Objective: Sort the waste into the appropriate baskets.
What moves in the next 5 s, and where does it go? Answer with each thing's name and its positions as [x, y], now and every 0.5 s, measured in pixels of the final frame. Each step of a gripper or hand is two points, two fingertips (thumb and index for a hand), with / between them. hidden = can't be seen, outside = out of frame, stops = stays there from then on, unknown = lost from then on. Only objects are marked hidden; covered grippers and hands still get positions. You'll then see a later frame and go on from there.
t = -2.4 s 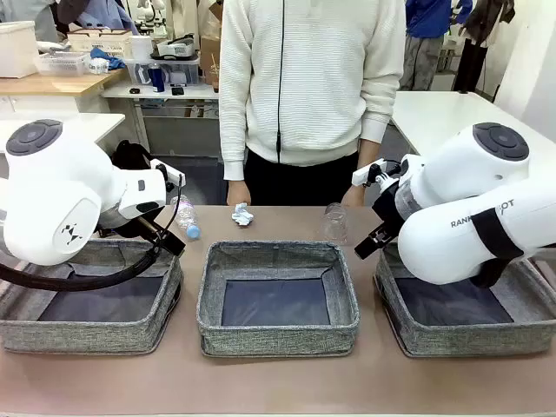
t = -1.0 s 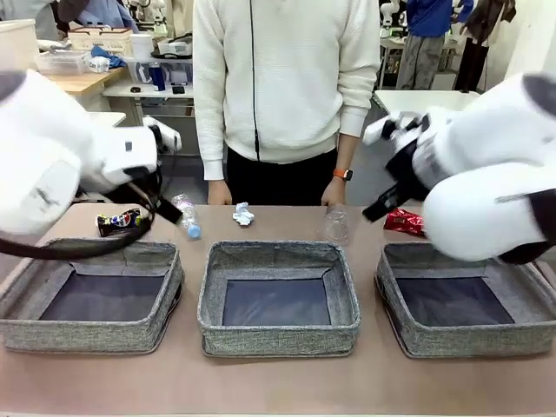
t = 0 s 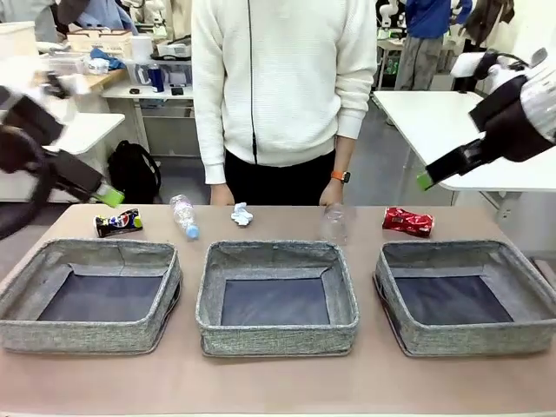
hand on the left: [233, 209]/[225, 220] [233, 210]/[225, 220] [233, 210]/[226, 220] [220, 203]/[209, 214] [187, 185]/[167, 198] [161, 171]/[133, 185] stops
robot's left gripper: [114, 204]/[91, 199] outside outside outside outside outside outside [89, 187]/[71, 181] [97, 196]/[80, 183] [92, 208]/[93, 195] [92, 208]/[94, 194]
robot's right gripper: [455, 173]/[420, 183] [527, 189]/[520, 173] outside outside stops

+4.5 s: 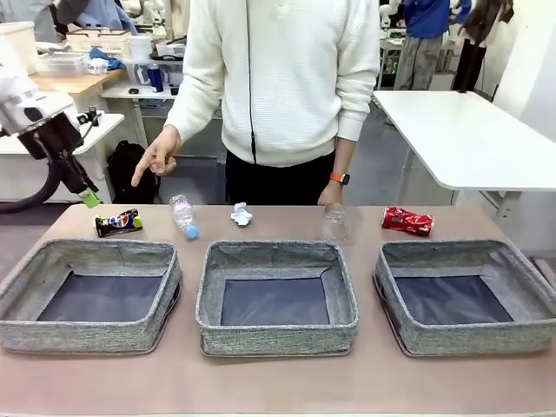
crushed black Pepsi can: [119, 223] [119, 223] [119, 223] [119, 223] [119, 223] [119, 222] [119, 220] [105, 201] [83, 170] [76, 170] [77, 164]
hand on the left: [159, 171]/[133, 185] [160, 171]/[134, 185] [161, 171]/[136, 185] [163, 172]/[138, 186] [165, 172]/[141, 187] [166, 172]/[142, 186] [167, 171]/[144, 186] [176, 181]/[157, 193] [190, 197]/[179, 205] [197, 205]/[190, 213] [200, 208]/[195, 218]
hand on the right: [319, 205]/[326, 216] [319, 205]/[326, 216] [319, 205]/[326, 216] [319, 205]/[326, 216] [319, 205]/[326, 216] [318, 205]/[325, 216] [317, 205]/[324, 216] [313, 205]/[320, 216] [307, 206]/[314, 216] [300, 205]/[307, 216] [295, 205]/[302, 216]
robot's left gripper: [92, 208]/[93, 195] [92, 208]/[94, 194] [101, 208]/[102, 187] [102, 232]/[105, 215] [112, 237]/[116, 222] [114, 232]/[115, 229] [114, 232]/[115, 227] [111, 229]/[113, 224] [85, 182]/[86, 179] [78, 195]/[78, 194] [76, 187]/[76, 187]

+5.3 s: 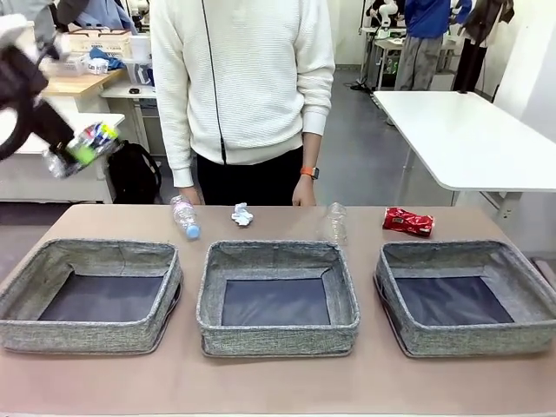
crushed black Pepsi can: [83, 149] [150, 122] [218, 96] [286, 69] [282, 58] [281, 60] [281, 60] [281, 60] [275, 83] [258, 142] [247, 198]
hand on the left: [200, 208]/[195, 218] [202, 208]/[197, 219] [204, 209]/[199, 219] [206, 209]/[202, 220] [216, 209]/[209, 220] [226, 207]/[218, 217] [241, 194]/[229, 210] [266, 181]/[248, 207] [270, 183]/[251, 211] stops
hand on the right: [294, 204]/[301, 215] [297, 204]/[304, 215] [301, 205]/[307, 216] [304, 205]/[310, 216] [314, 205]/[320, 216] [318, 205]/[324, 216] stops
robot's left gripper: [87, 167]/[83, 168] [164, 94]/[151, 97] [271, 64]/[250, 71] [306, 83]/[284, 91] [303, 73]/[280, 80] [302, 76]/[280, 83] [302, 76]/[280, 83] [302, 76]/[280, 83] [302, 76]/[280, 83] [275, 152]/[259, 156] [258, 221]/[238, 223]

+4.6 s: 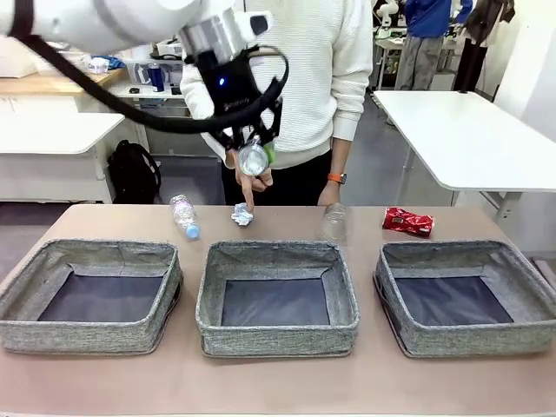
crushed black Pepsi can: [255, 156] [245, 208] [245, 245] [254, 276] [259, 303] stops
hand on the left: [269, 183]/[251, 211] [269, 183]/[251, 211] [269, 183]/[251, 211] [269, 183]/[251, 211] [269, 182]/[251, 209] [238, 198]/[226, 210] [213, 205]/[205, 214] [213, 206]/[206, 216] [217, 207]/[210, 217] [228, 207]/[220, 218] [238, 208]/[230, 218]
hand on the right: [319, 206]/[326, 216] [319, 206]/[326, 216] [319, 206]/[326, 216] [319, 205]/[326, 216] [320, 205]/[327, 216] [313, 205]/[321, 216] [304, 203]/[311, 213] [304, 203]/[311, 213] [310, 205]/[317, 214] [322, 200]/[329, 210] [338, 190]/[350, 202]
robot's left gripper: [271, 161]/[255, 165] [257, 232]/[237, 234] [262, 252]/[244, 253] [276, 249]/[236, 250] [280, 242]/[233, 244] [238, 186]/[192, 197] [68, 117]/[46, 159] outside outside stops

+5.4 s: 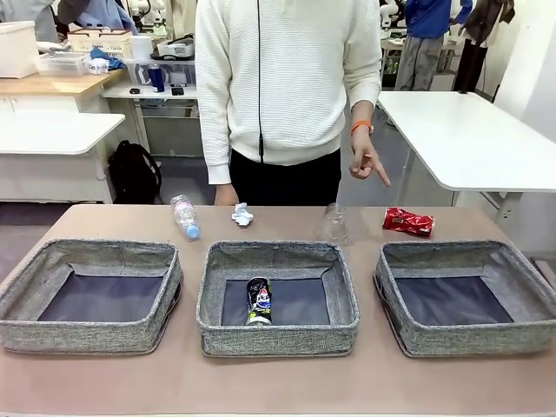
hand on the right: [354, 170]/[388, 185] [353, 170]/[387, 186] [351, 168]/[385, 185] [349, 167]/[383, 184] [349, 167]/[382, 185] [348, 169]/[381, 187] [347, 171]/[379, 189] stops
robot's right gripper: outside [554, 222]/[551, 212] [490, 195]/[482, 214] [469, 189]/[465, 208] [434, 174]/[431, 194] [428, 188]/[430, 206] [409, 203]/[412, 219] [404, 214]/[408, 230] [404, 221]/[407, 232] stops

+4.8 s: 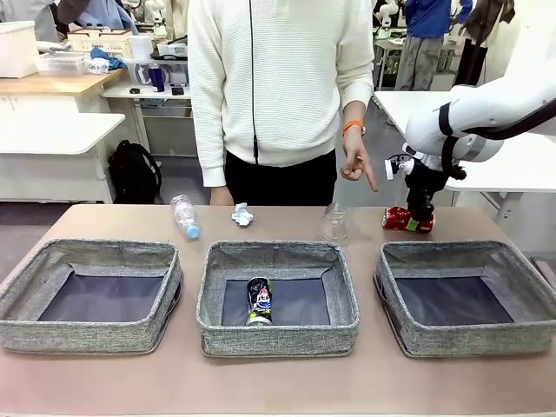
crushed red cola can: [408, 220] [416, 213] [448, 162] [446, 172] [408, 121] [365, 102] [322, 91] [286, 81] [282, 75] [278, 70] [275, 65]
hand on the left: [232, 209]/[224, 220] [230, 209]/[222, 220] [218, 208]/[212, 219] [210, 209]/[204, 220] [212, 209]/[205, 219] [221, 208]/[214, 219] [232, 208]/[225, 218] [241, 208]/[233, 218] [237, 207]/[229, 217] [233, 206]/[225, 217] [230, 206]/[222, 216]
hand on the right: [345, 172]/[376, 191] [343, 171]/[373, 189] [325, 203]/[331, 215] [310, 205]/[318, 215] [314, 205]/[321, 215] [322, 206]/[328, 216] [329, 207]/[335, 217] [334, 208]/[340, 218] [328, 207]/[334, 217] [322, 206]/[329, 217] [317, 206]/[324, 216]
robot's right gripper: [406, 224]/[408, 231] [416, 216]/[417, 221] [447, 172]/[444, 177] [444, 178]/[440, 182] [414, 123]/[400, 121] [343, 102]/[323, 98] [302, 96]/[280, 93] [293, 95]/[271, 93] [281, 67]/[258, 63] [281, 77]/[259, 73] [282, 77]/[260, 73]

